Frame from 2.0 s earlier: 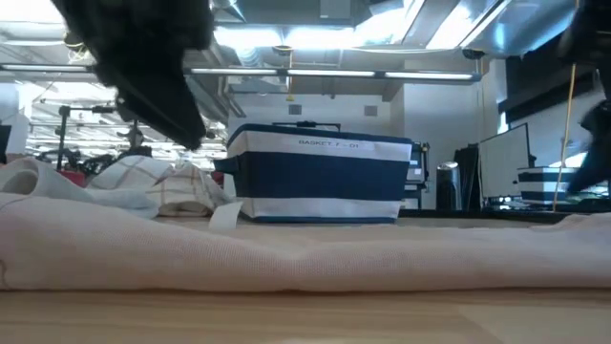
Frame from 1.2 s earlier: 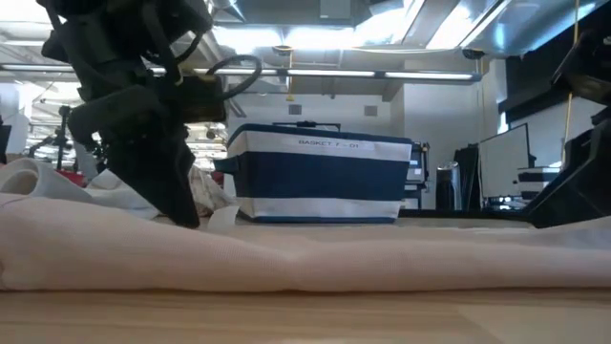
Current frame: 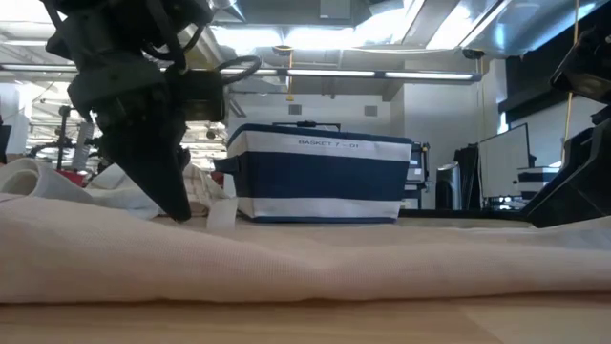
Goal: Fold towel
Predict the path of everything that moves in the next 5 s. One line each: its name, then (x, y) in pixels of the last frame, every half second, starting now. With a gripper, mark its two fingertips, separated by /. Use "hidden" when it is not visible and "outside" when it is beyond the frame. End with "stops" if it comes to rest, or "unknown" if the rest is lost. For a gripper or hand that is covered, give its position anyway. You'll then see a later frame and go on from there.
pink towel: (307, 258) (306, 259) (305, 258) (305, 256) (305, 256) (306, 256) (310, 250) (312, 234) (321, 221) (327, 220) (320, 231)
robot's left gripper: (188, 225)/(185, 221) (184, 225)/(182, 224) (187, 200)/(187, 199) (188, 191)/(188, 191) (184, 191)/(184, 191) (184, 191)/(184, 191) (177, 183)/(177, 183) (157, 169)/(157, 169) (157, 177)/(157, 177) (168, 179)/(168, 179) (160, 184)/(165, 188)
robot's right gripper: (531, 223)/(523, 217) (532, 224)/(524, 218) (551, 178)/(540, 174) (578, 180)/(580, 178) (562, 223)/(575, 224) (566, 223)/(567, 223) (539, 185)/(539, 185) (532, 177)/(532, 177) (511, 180)/(511, 180) (508, 184)/(508, 184) (506, 188)/(511, 185)

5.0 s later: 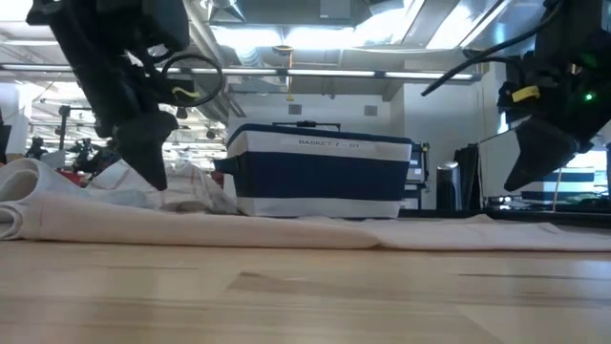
pink towel: (320, 231) (320, 231) (315, 236) (313, 248) (313, 248) (313, 248) (313, 248) (312, 248) (313, 248) (309, 246) (309, 240)
robot's left gripper: (160, 184)/(165, 188) (131, 179)/(124, 171) (31, 248)/(10, 248) (38, 177)/(4, 154) (166, 182)/(146, 173) (147, 217)/(119, 216) (119, 242)/(87, 246) (151, 201)/(123, 197) (141, 241)/(107, 247) (114, 249)/(93, 254) (103, 253)/(100, 254)
robot's right gripper: (506, 188)/(511, 185) (497, 171)/(483, 180) outside/(566, 257) outside outside/(561, 184) (609, 188)/(548, 185) (603, 199)/(544, 190) outside/(577, 231) outside/(590, 251) outside/(605, 257) outside

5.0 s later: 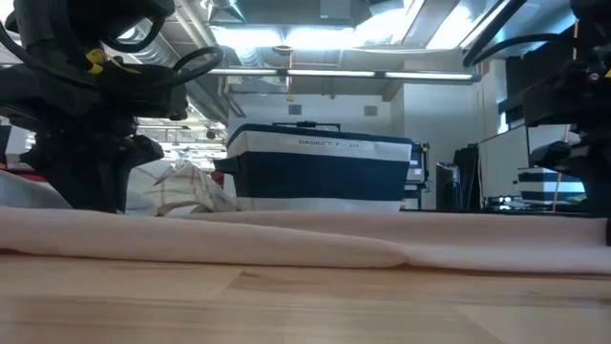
pink towel: (309, 240) (323, 218) (340, 193) (352, 177) (340, 205) (328, 226) (317, 232) (311, 234) (313, 231) (318, 228) (333, 228)
robot's left gripper: (103, 253)/(100, 254) (121, 234)/(121, 234) (159, 141)/(159, 141) (198, 104)/(198, 104) (99, 199)/(99, 199) (17, 249)/outside (62, 133)/outside (39, 146)/outside outside (58, 220)/(36, 228) outside
robot's right gripper: outside outside (555, 145)/(555, 145) (511, 112)/(511, 112) outside outside outside/(594, 151) (605, 260)/(548, 236) (586, 261)/(542, 237) outside/(572, 215) (459, 150)/(436, 146)

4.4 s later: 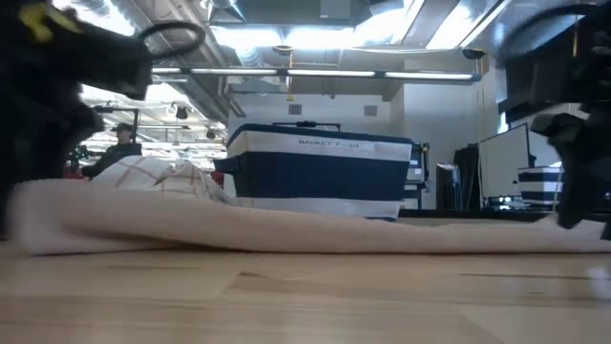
pink towel: (315, 228) (330, 228) (344, 228) (355, 229) (358, 232) (358, 232) (347, 234) (336, 235) (327, 236) (332, 236) (334, 236)
robot's left gripper: (46, 227)/(17, 234) (13, 168)/outside (63, 255)/(83, 245) (84, 229)/(96, 237) (98, 185)/(96, 198) (202, 180)/(201, 191) (133, 225)/(132, 241) (248, 124)/(246, 110) (328, 223)/(333, 223) (332, 259)/(337, 267) (335, 259)/(340, 266)
robot's right gripper: outside/(570, 229) (488, 141)/(460, 139) (400, 212)/(397, 202) (429, 243)/(416, 228) (445, 251)/(425, 235) (439, 246)/(419, 230) (573, 206)/(529, 206) outside outside outside outside

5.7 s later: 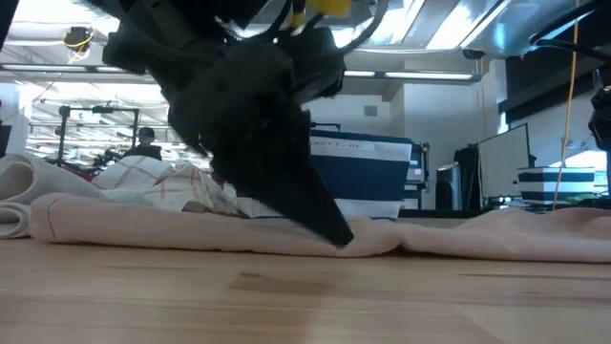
pink towel: (334, 235) (353, 223) (363, 210) (319, 205) (346, 204) (338, 204) (327, 207) (309, 216) (301, 213) (291, 204) (294, 220)
robot's left gripper: (342, 237)/(348, 239) (360, 255)/(370, 262) (369, 262)/(381, 269) (267, 188)/(265, 186) (293, 247)/(298, 253) (263, 156)/(263, 148) (174, 235)/(169, 240) (174, 235)/(168, 240) (139, 177)/(128, 168) (198, 97)/(198, 75) (195, 99)/(193, 76)
robot's right gripper: outside outside (487, 106)/(488, 111) (445, 97)/(445, 100) (390, 86)/(391, 89) (332, 92)/(333, 96) (271, 110)/(273, 114) (248, 154)/(252, 160) (236, 137)/(262, 174) (227, 95)/(250, 134) (230, 96)/(255, 126)

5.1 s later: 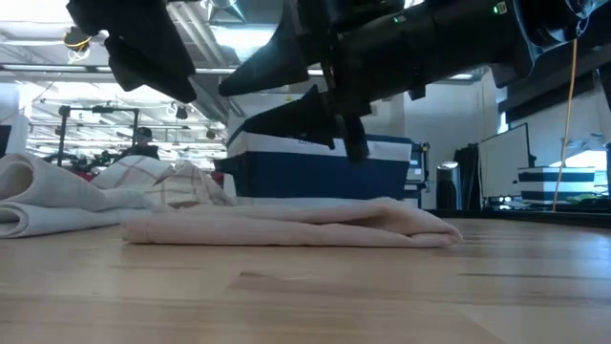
pink towel: (296, 225) (296, 225) (291, 227) (321, 231) (406, 232) (479, 232) (525, 231) (535, 228) (546, 223) stops
white folded towel: (59, 199) (59, 199) (59, 199) (59, 199) (59, 199) (59, 199) (59, 199) (59, 199) (76, 202) (117, 210) (158, 218)
robot's left gripper: (194, 98)/(191, 75) (194, 137)/(194, 125) (177, 248)/(174, 248) (184, 177)/(173, 150) (216, 128)/(211, 106) (218, 137)/(220, 121) (189, 142)/(187, 124) (75, 146)/(79, 145) (29, 165)/(32, 169) (77, 230)/(63, 224) (281, 180)/(285, 159)
robot's right gripper: (221, 90)/(246, 124) (259, 91)/(271, 115) (330, 216)/(329, 211) (426, 250)/(406, 238) (375, 144)/(377, 158) (471, 253)/(448, 239) (537, 207)/(505, 194) (485, 225)/(479, 223) (516, 225)/(515, 208) (448, 169)/(445, 168) (348, 86)/(350, 104)

